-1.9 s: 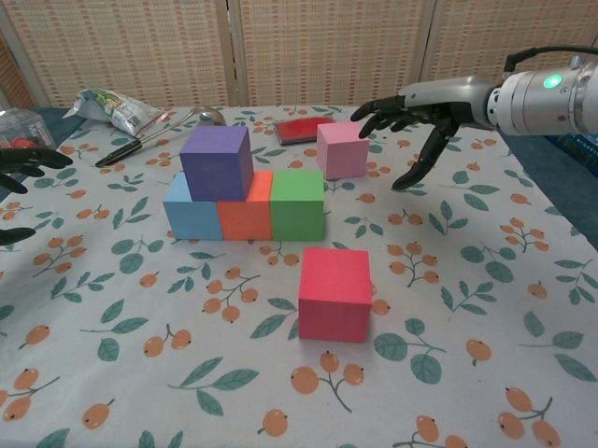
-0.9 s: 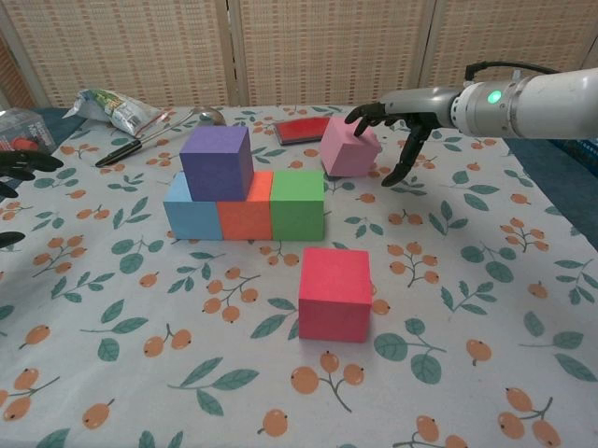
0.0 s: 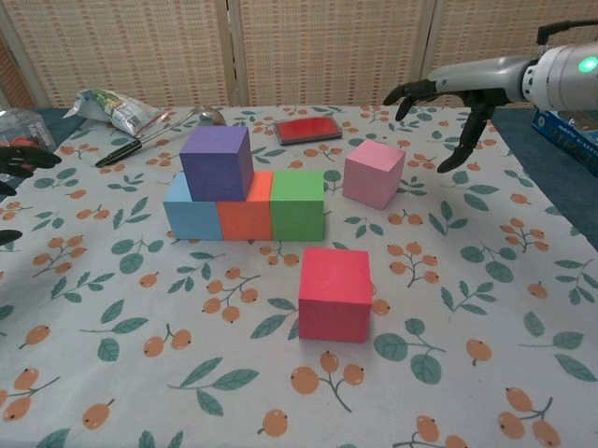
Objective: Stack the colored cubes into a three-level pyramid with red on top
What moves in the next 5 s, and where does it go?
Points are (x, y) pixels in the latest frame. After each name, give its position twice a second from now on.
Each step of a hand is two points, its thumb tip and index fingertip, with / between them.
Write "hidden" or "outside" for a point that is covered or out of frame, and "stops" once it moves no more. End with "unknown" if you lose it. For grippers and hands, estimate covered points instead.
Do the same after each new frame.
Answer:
pink cube: (374, 174) (374, 174) (384, 171) (398, 184) (410, 205) (411, 205) (412, 206) (405, 195) (384, 159) (349, 131) (309, 142)
left robot hand: (21, 234)/(61, 161) (0, 233)/(39, 164) (0, 233)/(39, 164) (0, 234)/(38, 164) (0, 235)/(37, 166) (0, 234)/(34, 164) (0, 233)/(30, 163) (0, 230)/(27, 160) (0, 223)/(26, 152) (0, 215)/(26, 142) outside
right robot hand: (439, 170)/(385, 104) (396, 185)/(337, 135) (403, 185)/(358, 138) (417, 197)/(377, 142) (436, 210)/(384, 147) (452, 207)/(386, 156) (455, 216)/(391, 175) (434, 206)/(379, 165) (409, 170)/(363, 123) (369, 144)/(333, 93) (323, 152)/(292, 103)

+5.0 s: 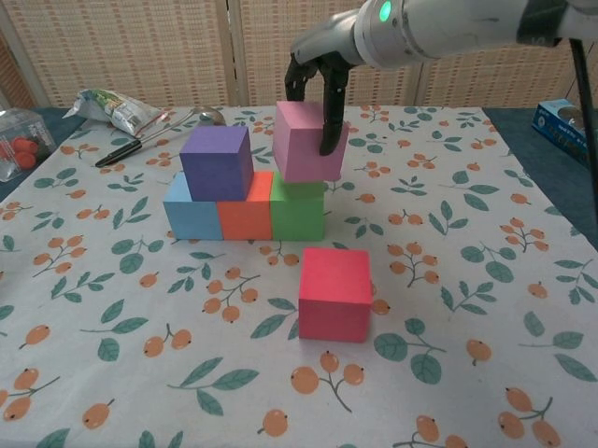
pink cube: (309, 142) (291, 155) (283, 154) (280, 158) (281, 161) (281, 161) (281, 162) (281, 161) (278, 158) (272, 162) (268, 162)
right robot hand: (323, 152)/(292, 103) (302, 166)/(277, 118) (292, 166)/(271, 118) (287, 169)/(266, 119) (284, 165)/(257, 113) (292, 166)/(253, 107) (298, 173)/(257, 117) (296, 175)/(261, 125) (291, 173)/(259, 122) (284, 177)/(255, 127) (280, 177)/(252, 126)

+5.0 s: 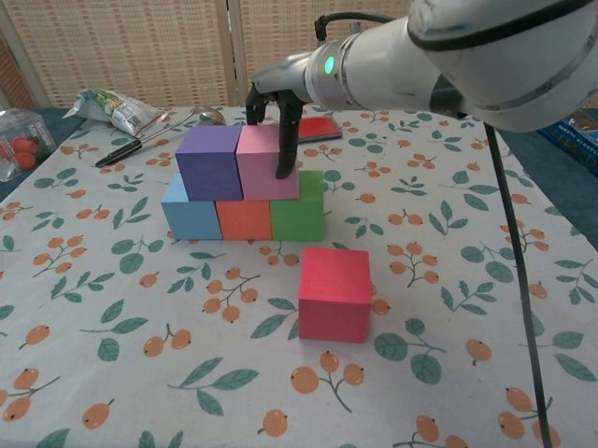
red cube: (335, 294) (335, 294) (335, 294) (335, 294) (335, 294) (335, 294) (335, 294) (335, 294) (335, 295) (340, 274) (316, 194)
right robot hand: (280, 177)/(252, 126) (279, 178)/(252, 127) (281, 177)/(246, 113) (302, 160)/(260, 84) (372, 145)/(318, 64) (416, 237)/(343, 153) (383, 316)/(311, 224) (357, 328)/(295, 240) (353, 330)/(299, 252) (359, 307)/(303, 233) (338, 223)/(272, 153)

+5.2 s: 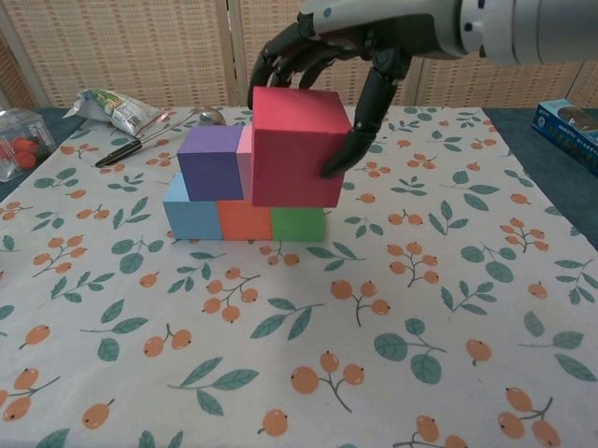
red cube: (298, 147) (253, 104) (231, 98) (232, 109) (229, 111) (230, 110) stops
right robot hand: (322, 174)/(251, 106) (272, 120)/(220, 67) (246, 109)/(206, 62) (247, 121)/(206, 73) (243, 123)/(204, 75) (245, 123)/(208, 74) (245, 123)/(209, 73) (245, 123)/(210, 72) (245, 123)/(211, 72) (245, 126)/(211, 74) (247, 127)/(209, 69)

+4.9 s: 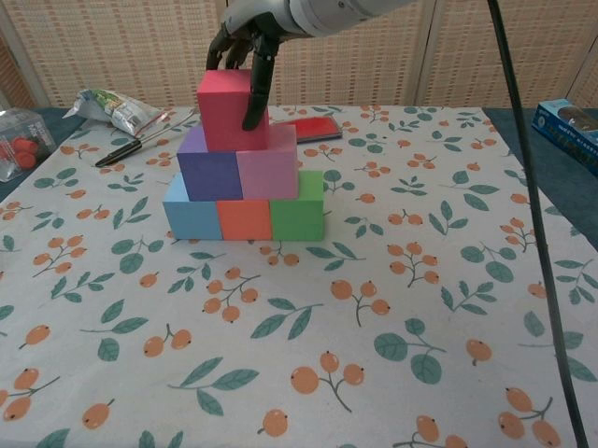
left robot hand: outside outside (8, 231)/(43, 158) (46, 262)/(93, 193) (78, 280)/(122, 219) (105, 278)/(148, 217) (125, 273)/(166, 215) (136, 274)/(172, 213) (137, 274)/(173, 213) (130, 274)/(171, 214) (89, 255)/(132, 193)
right robot hand: (247, 128)/(210, 73) (268, 117)/(224, 49) (372, 102)/(328, 27) (453, 180)/(404, 106) (386, 232)/(361, 181) (363, 240)/(342, 189) (353, 245)/(334, 194) (345, 244)/(327, 194) (340, 244)/(325, 194) (346, 240)/(329, 191) (387, 209)/(360, 152)

